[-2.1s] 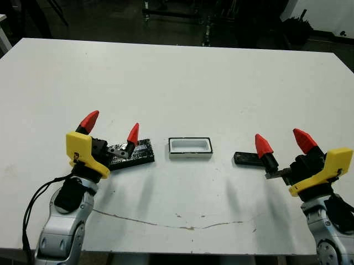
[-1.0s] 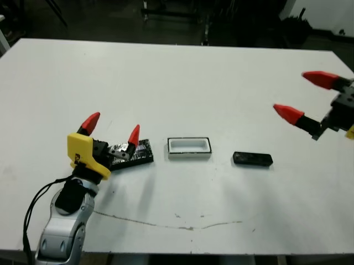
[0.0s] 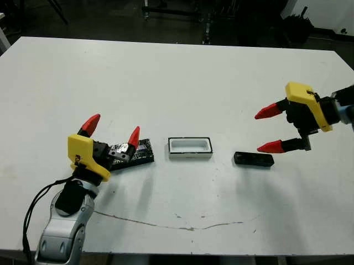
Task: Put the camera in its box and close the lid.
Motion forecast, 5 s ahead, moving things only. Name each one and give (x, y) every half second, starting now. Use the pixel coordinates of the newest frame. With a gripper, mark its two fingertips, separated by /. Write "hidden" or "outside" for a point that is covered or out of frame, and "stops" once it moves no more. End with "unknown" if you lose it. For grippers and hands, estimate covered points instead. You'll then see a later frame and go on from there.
small black camera: (254, 159) (254, 159) (254, 159) (254, 159) (254, 159) (254, 159) (253, 151) (236, 115) (216, 114) (196, 113) (190, 124)
right gripper: (257, 150)/(254, 118) (252, 158)/(249, 128) (249, 164)/(247, 136) (247, 171)/(244, 143) (243, 169)/(242, 148) (240, 163)/(241, 151) (239, 155)/(241, 142) (222, 117)/(226, 105) (202, 117)/(205, 104) (183, 118)/(185, 103) (176, 128)/(179, 115)

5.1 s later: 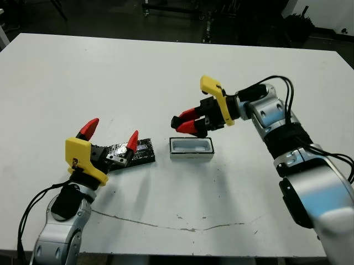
small black camera: (189, 126) (188, 136) (189, 139) (192, 142) (192, 144) stops
left gripper: (98, 118)/(138, 130) (98, 119)/(138, 131) (99, 120)/(138, 131) (99, 120)/(138, 132) (99, 120)/(138, 132) (99, 120)/(138, 132) (104, 118)/(140, 136) (115, 112)/(139, 144) (126, 111)/(135, 151) (128, 116)/(135, 154) (130, 122)/(135, 158)
right gripper: (176, 130)/(178, 118) (174, 139)/(177, 127) (176, 143)/(179, 131) (180, 146)/(181, 133) (186, 151)/(185, 135) (197, 149)/(195, 126) (214, 127)/(221, 101) (242, 126)/(260, 112) (264, 152)/(272, 148) (264, 152)/(270, 148) (263, 151)/(268, 148)

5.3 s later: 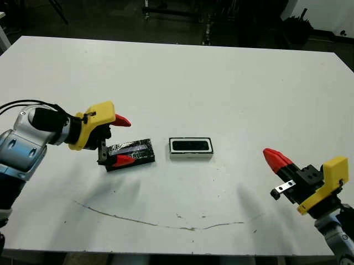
glossy black box lid: (129, 155) (129, 155) (129, 155) (129, 155) (129, 155) (130, 156) (130, 156) (130, 157) (131, 157) (132, 153) (138, 137)
left gripper: (131, 125)/(135, 160) (132, 127)/(134, 162) (131, 130)/(132, 165) (132, 129)/(131, 165) (129, 135)/(129, 169) (128, 139)/(127, 174) (127, 143)/(126, 178) (126, 145)/(124, 179) (125, 146)/(126, 173) (125, 142)/(128, 163) (130, 128)/(134, 148)

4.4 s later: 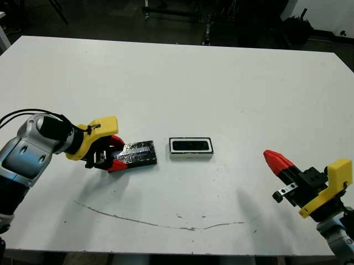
glossy black box lid: (132, 156) (134, 139) (151, 131) (158, 140) (164, 144) (169, 145) (174, 146) (180, 146) (184, 146) (186, 146) (188, 147)
left gripper: (125, 146)/(128, 167) (126, 129)/(130, 149) (144, 121)/(148, 142) (152, 130)/(154, 151) (158, 134)/(160, 155) (162, 135)/(165, 155) (167, 136)/(170, 156) (172, 136)/(177, 157) (178, 136)/(182, 158) (186, 136)/(190, 159) (195, 137)/(199, 159)

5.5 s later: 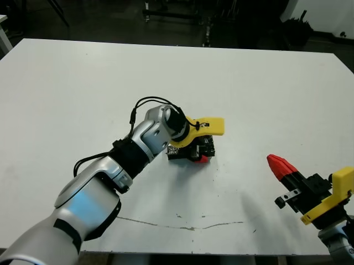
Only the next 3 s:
left gripper: (204, 137)/(209, 160) (208, 131)/(212, 166) (206, 128)/(221, 155) (201, 126)/(222, 146) (161, 106)/(185, 124) (111, 71)/(139, 85) (106, 94)/(123, 102)
right gripper: (267, 157)/(270, 154) (266, 156)/(269, 153) (266, 157)/(269, 154) (266, 158)/(269, 155) (271, 154)/(275, 152) (294, 136)/(298, 135) (295, 123)/(300, 121)

